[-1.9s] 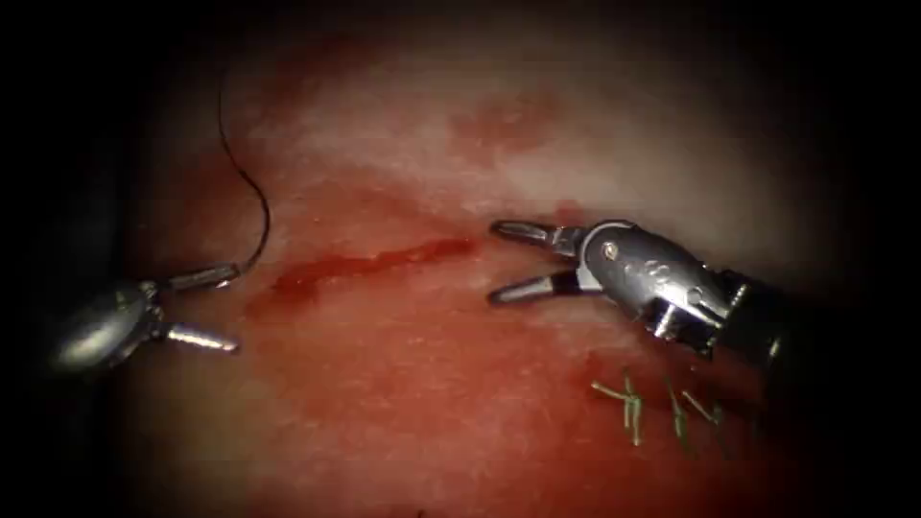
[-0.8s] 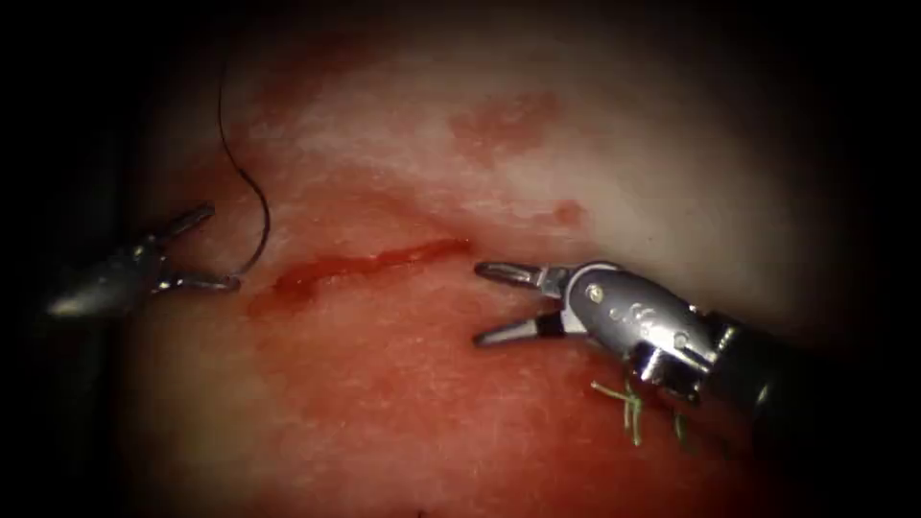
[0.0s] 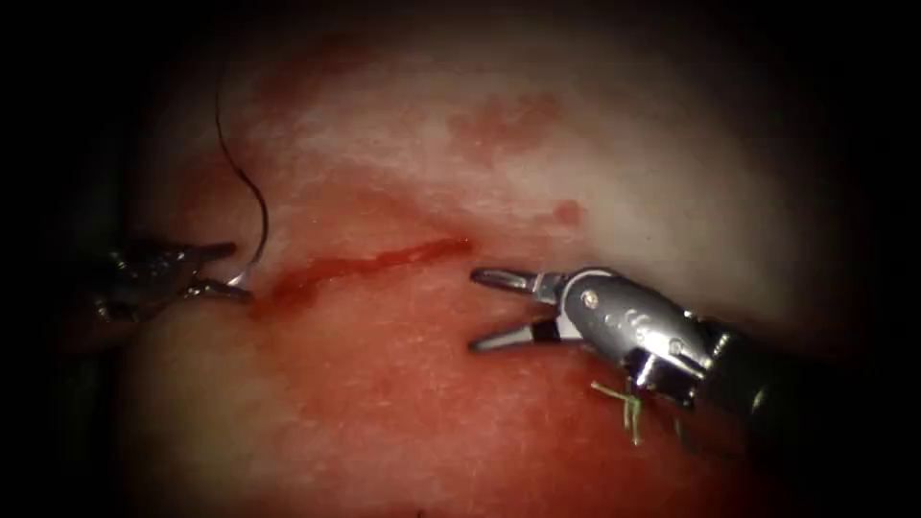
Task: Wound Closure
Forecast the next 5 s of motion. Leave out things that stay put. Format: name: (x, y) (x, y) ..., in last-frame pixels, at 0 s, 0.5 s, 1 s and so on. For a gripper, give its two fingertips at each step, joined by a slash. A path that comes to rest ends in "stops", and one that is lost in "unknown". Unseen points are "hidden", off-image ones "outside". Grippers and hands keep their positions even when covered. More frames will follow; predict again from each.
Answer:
curved suture needle: (260, 224) (292, 225) (324, 225) (350, 228) (354, 238) (357, 256) (359, 279) (366, 294) (355, 317) (357, 322) (349, 327)
left gripper: (235, 249)/(252, 298) (265, 260)/(279, 297) (295, 272)/(305, 296) (320, 282)/(327, 296) (323, 286)/(330, 300) (325, 279)/(334, 321) (327, 264)/(338, 353) (343, 253)/(353, 364) (367, 268)/(363, 342) (360, 298)/(358, 350) (363, 324)/(370, 347)
right gripper: (471, 275)/(469, 347) (435, 248)/(430, 315) (400, 221)/(391, 284) (367, 201)/(356, 255) (344, 208)/(338, 235) (342, 220)/(340, 239) (352, 236)/(354, 259) (361, 249)/(367, 275) (361, 281)/(368, 307) (360, 289)/(368, 315) (350, 294)/(360, 319)

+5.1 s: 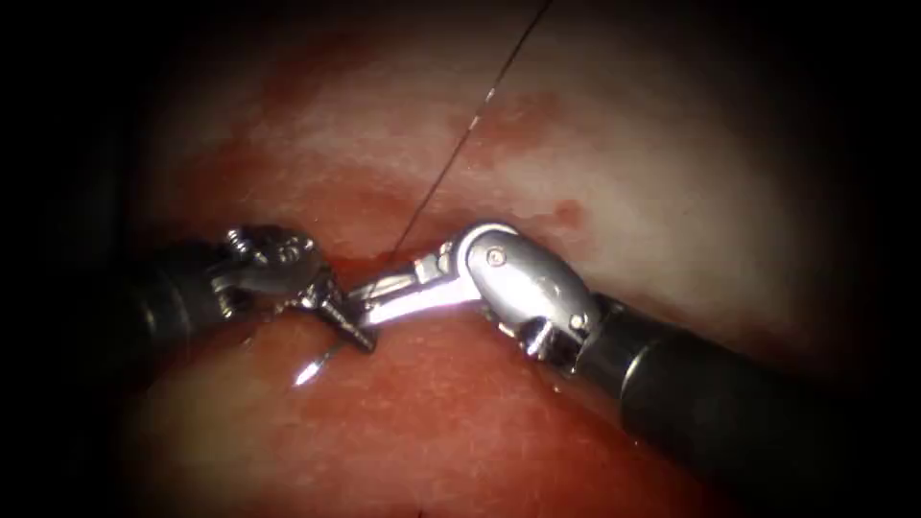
curved suture needle: (347, 328) (345, 331) (368, 319) (376, 308) (378, 304) (396, 297) (386, 268) (354, 226) (327, 195) (314, 204) (296, 214)
left gripper: (364, 329)/(373, 347) (370, 319)/(370, 337) (384, 286)/(378, 301) (398, 275)/(393, 290) (401, 276)/(399, 290) (366, 233)/(384, 319) (345, 236)/(371, 346) (336, 280)/(361, 367) (329, 314)/(352, 383) (329, 308)/(351, 375) (328, 305)/(350, 370)
right gripper: (348, 295)/(358, 319) (350, 249)/(376, 335) (351, 219)/(355, 309) (369, 212)/(365, 296) (365, 217)/(358, 271) (372, 227)/(366, 259) (357, 207)/(354, 232) (324, 169)/(323, 193) (295, 142)/(295, 164) (282, 158)/(282, 179) (263, 173)/(265, 193)

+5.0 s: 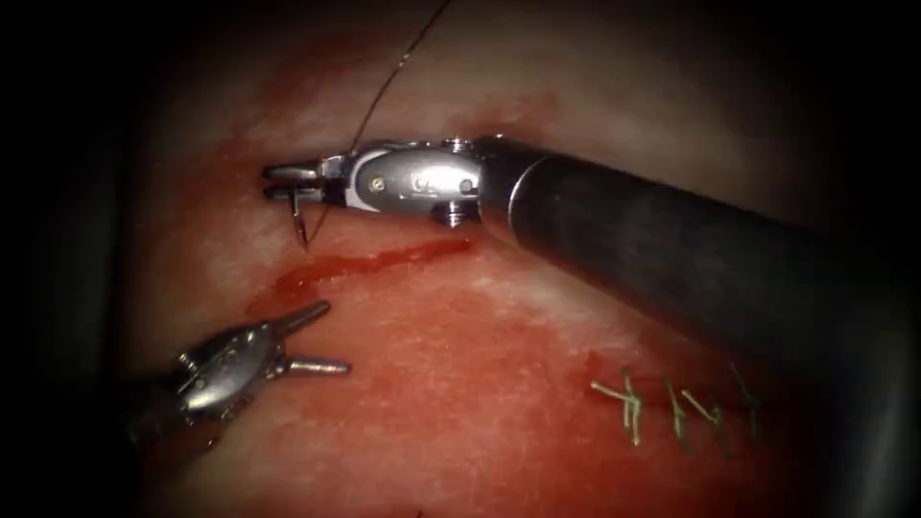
curved suture needle: (296, 214) (295, 236) (302, 262) (313, 287) (324, 312) (324, 317) (312, 286) (306, 260) (304, 248) (304, 243) (297, 223)
right gripper: (263, 173)/(265, 193) (262, 184)/(263, 204) (269, 219)/(272, 237) (279, 244)/(281, 262) (289, 269)/(291, 286) (291, 276)/(292, 295) (279, 249)/(281, 268) (274, 227)/(276, 247) (271, 214)/(273, 234) (269, 209)/(271, 229) (264, 191)/(265, 212)

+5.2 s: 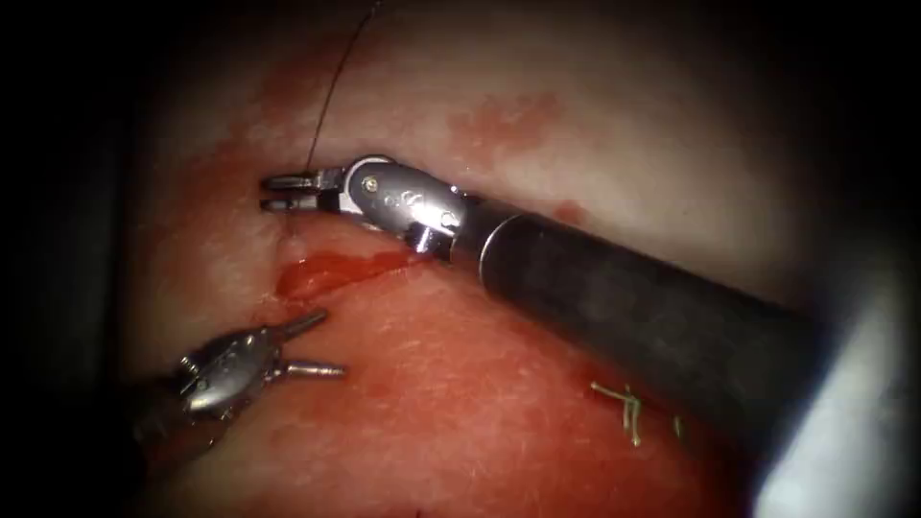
curved suture needle: (294, 213) (291, 214) (295, 235) (301, 260) (308, 285) (303, 271) (305, 263) (307, 274) (309, 282) stops
left gripper: (325, 314)/(345, 373) (324, 315)/(343, 372) (319, 319)/(338, 376) (319, 321)/(337, 376) (319, 322)/(337, 376) (318, 322)/(336, 375) (318, 322)/(335, 376) (307, 329)/(324, 384) (297, 327)/(317, 386) (297, 299)/(326, 362) (318, 294)/(344, 348)
right gripper: (262, 183)/(262, 204) (260, 178)/(260, 197) (265, 184)/(262, 204) (267, 214)/(266, 241) (269, 243)/(269, 278) (266, 221)/(266, 251) (265, 210)/(263, 229) (276, 212)/(278, 242) (292, 209)/(295, 249) (320, 188)/(320, 231) (323, 184)/(323, 227)

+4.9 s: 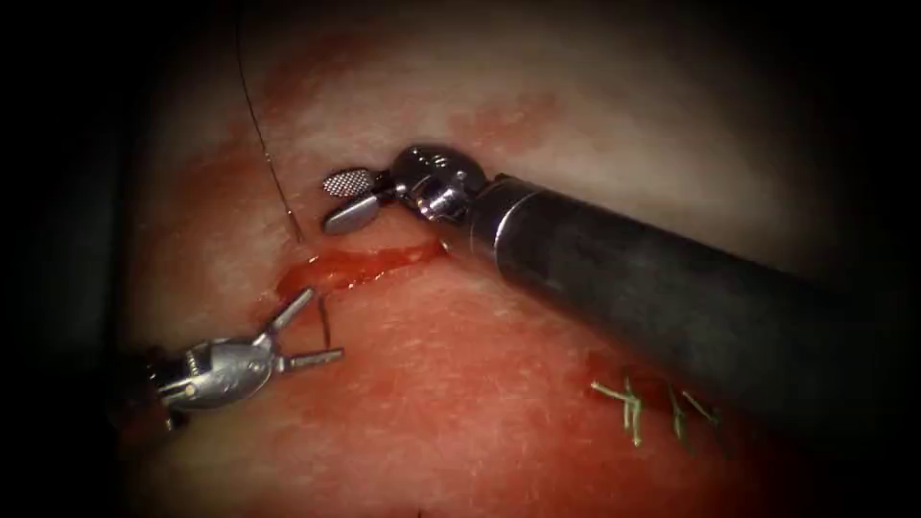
curved suture needle: (312, 283) (311, 278) (307, 259) (304, 241) (301, 223) (327, 245) (345, 265) (332, 274) (331, 277) stops
left gripper: (312, 291)/(343, 354) (340, 307)/(348, 322) (341, 294)/(349, 311) (342, 281)/(349, 300) (344, 268)/(350, 289) (368, 302)/(373, 322) (387, 330)/(391, 349) (385, 334)/(390, 352) stops
right gripper: (322, 184)/(322, 227) (325, 184)/(325, 227) (338, 199)/(336, 239) (350, 214)/(346, 250) (363, 229)/(357, 262) (359, 227)/(354, 257) (353, 228)/(347, 255) (335, 240)/(330, 264) (334, 245)/(331, 270) (325, 253)/(323, 278) (316, 261)/(315, 285)

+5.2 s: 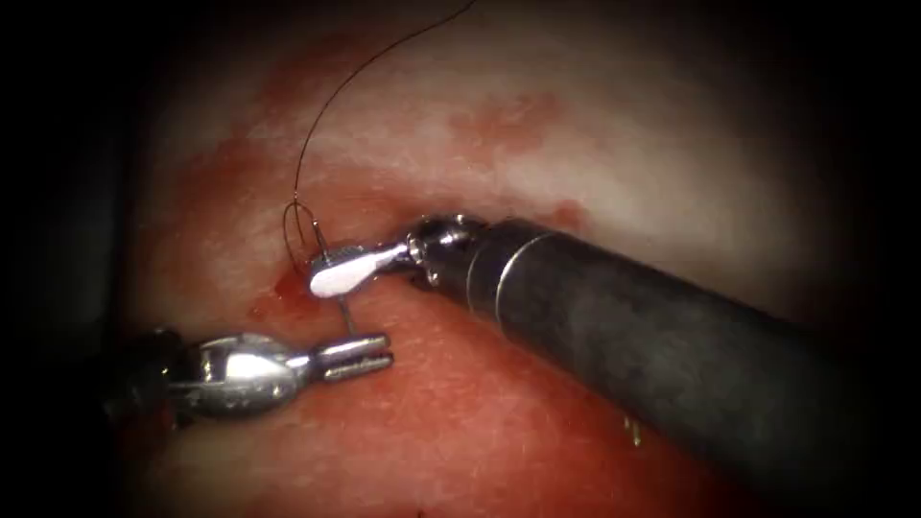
curved suture needle: (334, 283) (337, 292) (335, 289) (338, 287) (341, 282) (340, 271) (328, 249) (318, 260) (317, 270) (312, 272) (306, 272)
left gripper: (389, 341)/(391, 360) (368, 327)/(383, 401) (345, 353)/(355, 417) (324, 298)/(326, 316) (321, 279)/(322, 289) (322, 279)/(321, 288) (317, 307)/(311, 318) (314, 319)/(308, 330) (313, 320)/(308, 329) (324, 334)/(319, 344) (338, 353)/(334, 363)
right gripper: (312, 265)/(312, 288) (307, 261)/(307, 279) (298, 248)/(299, 262) (297, 234)/(301, 250) (301, 223)/(305, 240) (301, 215)/(304, 234) (293, 189)/(294, 209) (284, 197)/(285, 217) (281, 217)/(282, 237) (277, 223)/(279, 244) (273, 225)/(274, 247)

